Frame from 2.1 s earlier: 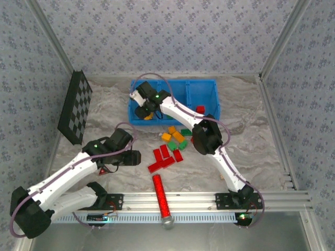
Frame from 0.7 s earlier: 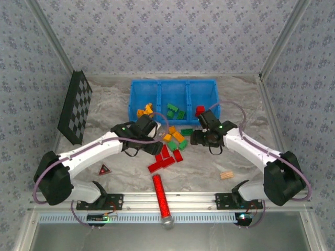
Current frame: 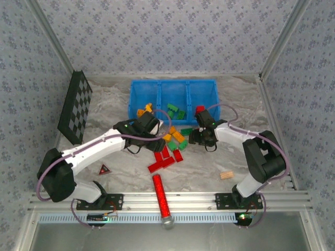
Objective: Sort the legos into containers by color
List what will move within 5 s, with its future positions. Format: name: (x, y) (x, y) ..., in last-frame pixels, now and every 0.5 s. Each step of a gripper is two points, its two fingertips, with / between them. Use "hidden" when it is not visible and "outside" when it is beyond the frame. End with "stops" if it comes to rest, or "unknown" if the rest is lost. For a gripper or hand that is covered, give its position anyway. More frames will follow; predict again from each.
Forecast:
red lego brick: hidden hidden hidden (200, 136) (202, 138) hidden hidden (206, 104) (207, 99) stops
robot's left gripper: (149, 140)/(161, 145) (149, 140)/(161, 145) (149, 140)/(161, 145) (148, 141)/(160, 146) (156, 137)/(168, 143) (175, 141)/(184, 149) (179, 144)/(187, 151) (182, 144)/(189, 149) (182, 147)/(185, 148) (178, 117)/(181, 118) (176, 103)/(179, 104)
robot's right gripper: (192, 141)/(203, 142) (192, 139)/(204, 139) (195, 135)/(208, 133) (199, 135)/(207, 132) (202, 134)/(205, 133) (207, 110)/(211, 109) (203, 103)/(207, 102) (201, 101)/(208, 101) (204, 99)/(212, 98) (205, 136)/(214, 136) (185, 152)/(196, 149)

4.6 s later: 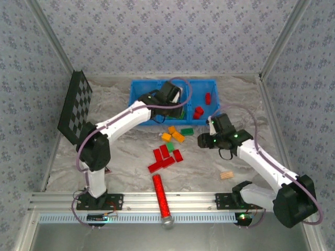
red lego brick: (178, 155) (178, 155) (178, 155) (179, 154) hidden hidden hidden (205, 110) (204, 112) (204, 114) hidden
robot's left gripper: (175, 110)/(179, 111) (176, 105)/(180, 105) (173, 108)/(179, 109) (169, 108)/(179, 110) (164, 105)/(174, 106) (161, 132)/(171, 133) (164, 142)/(174, 143) (165, 147)/(174, 147) (167, 145)/(176, 145) (170, 143)/(176, 143) (169, 142)/(174, 143)
robot's right gripper: (200, 141)/(210, 140) (183, 152)/(194, 150) (177, 155)/(187, 152) (174, 154)/(182, 151) (181, 153)/(185, 151) (208, 122)/(212, 122) (208, 100)/(212, 100) (203, 105)/(209, 104) (201, 106)/(208, 105) (201, 105)/(208, 104) (202, 110)/(209, 109)

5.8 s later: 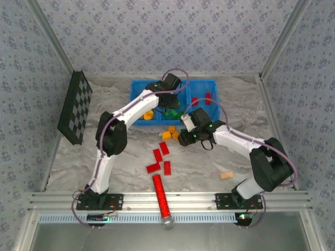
dark green long lego brick: (187, 132) hidden hidden hidden (191, 142) hidden hidden hidden hidden hidden (178, 109)
robot's left gripper: (168, 105)/(173, 105) (169, 106)/(177, 106) (167, 106)/(176, 106) (161, 107)/(171, 107) (157, 110)/(167, 110) (150, 115)/(161, 115) (140, 118)/(152, 117) (135, 120)/(147, 119) (131, 144)/(143, 144) (140, 144)/(152, 145) (157, 137)/(168, 137)
robot's right gripper: (181, 140)/(189, 135) (176, 140)/(184, 134) (179, 135)/(188, 129) (180, 138)/(189, 132) (183, 137)/(192, 131) (187, 144)/(195, 132) (188, 149)/(193, 138) (189, 145)/(190, 141) (177, 113)/(179, 108) (173, 105)/(177, 102) (171, 105)/(178, 100)

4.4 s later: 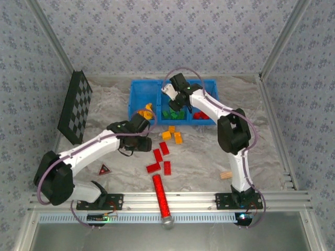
red lego brick: (153, 168) (153, 168) (153, 168) (153, 168) (153, 168) (153, 168) (153, 168) (153, 168) (148, 168) stops
robot's left gripper: (136, 147)/(148, 147) (154, 138)/(165, 138) (161, 136)/(173, 135) (161, 136)/(172, 136) (161, 137)/(169, 136) (159, 135)/(166, 135) (148, 117)/(153, 117) (142, 111)/(147, 111) (143, 112)/(150, 111) (141, 111)/(152, 110) (136, 106)/(148, 105)
robot's right gripper: (174, 106)/(177, 102) (171, 105)/(177, 100) (175, 102)/(183, 97) (185, 114)/(194, 111) (182, 139)/(191, 136) (171, 161)/(180, 158) (161, 163)/(171, 159) (163, 166)/(173, 163) (165, 169)/(174, 165) (175, 165)/(180, 163) (206, 121)/(211, 121)

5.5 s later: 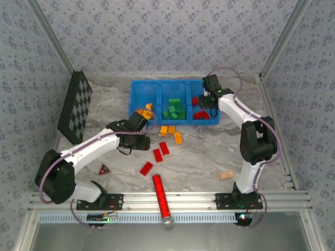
orange square lego brick: (164, 131) (164, 131) hidden hidden hidden hidden hidden hidden hidden hidden (142, 100)
robot's left gripper: (134, 145)/(146, 145) (149, 137)/(160, 139) (156, 134)/(167, 136) (159, 133)/(168, 135) (160, 133)/(165, 134) (148, 131)/(154, 132) (136, 109)/(141, 108) (137, 103)/(142, 103) (139, 106)/(147, 105) (137, 105)/(148, 104) (136, 125)/(147, 126)
robot's right gripper: (203, 103)/(208, 103) (201, 104)/(207, 104) (199, 103)/(207, 103) (195, 109)/(203, 108) (188, 138)/(196, 135) (171, 147)/(180, 142) (158, 149)/(166, 143) (160, 145)/(169, 141) (162, 148)/(171, 145) (167, 146)/(172, 144) (201, 114)/(207, 114)

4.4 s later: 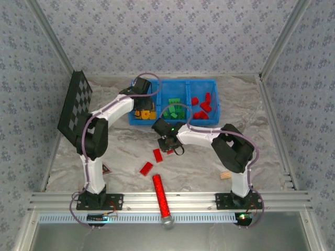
red lego brick: (168, 148) hidden hidden hidden (200, 107) stops
robot's left gripper: (138, 106)/(148, 105) (135, 118)/(146, 118) (154, 128)/(166, 129) (165, 139)/(177, 140) (170, 137)/(182, 138) (173, 138)/(185, 138) (174, 140)/(182, 141) (170, 143)/(175, 143) (147, 114)/(153, 113) (140, 112)/(145, 111) (142, 110)/(151, 109)
robot's right gripper: (165, 147)/(170, 145) (192, 119)/(197, 118) (207, 108)/(212, 108) (204, 104)/(208, 104) (202, 106)/(208, 106) (200, 106)/(208, 106) (205, 104)/(213, 104) (208, 119)/(217, 119) (182, 134)/(193, 133) (153, 147)/(165, 142) (153, 154)/(163, 149)

